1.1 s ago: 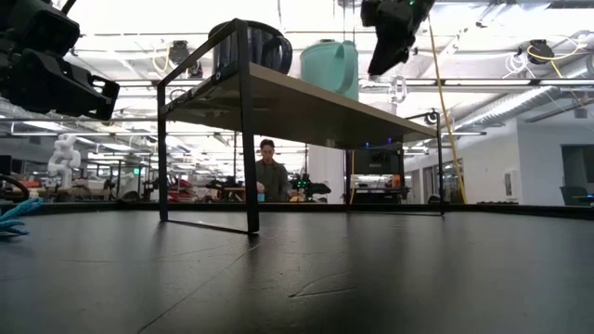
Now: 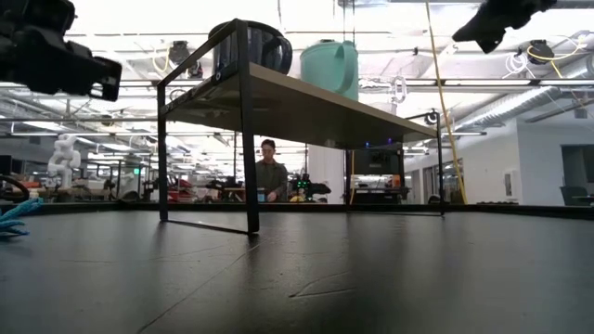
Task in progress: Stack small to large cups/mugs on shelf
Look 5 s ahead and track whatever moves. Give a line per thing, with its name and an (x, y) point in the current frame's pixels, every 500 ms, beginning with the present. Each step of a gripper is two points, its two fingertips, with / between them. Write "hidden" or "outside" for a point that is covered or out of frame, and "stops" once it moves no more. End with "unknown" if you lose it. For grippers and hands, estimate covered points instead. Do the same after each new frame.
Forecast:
left gripper: (115, 99)/(121, 67) (113, 98)/(118, 65) (111, 96)/(116, 62) (110, 95)/(114, 60) (104, 95)/(110, 60) (108, 88)/(107, 62) (120, 82)/(115, 63) (131, 82)/(125, 69) (132, 93)/(128, 78) (128, 108)/(130, 87) (125, 123)/(131, 96)
right gripper: (453, 37)/(486, 52) (451, 49)/(485, 71) (450, 61)/(484, 90) (448, 72)/(483, 109) (461, 79)/(483, 114) (472, 77)/(485, 111) (468, 84)/(484, 112) (463, 87)/(484, 116) (464, 85)/(483, 115) (465, 82)/(483, 114) (466, 80)/(483, 113)

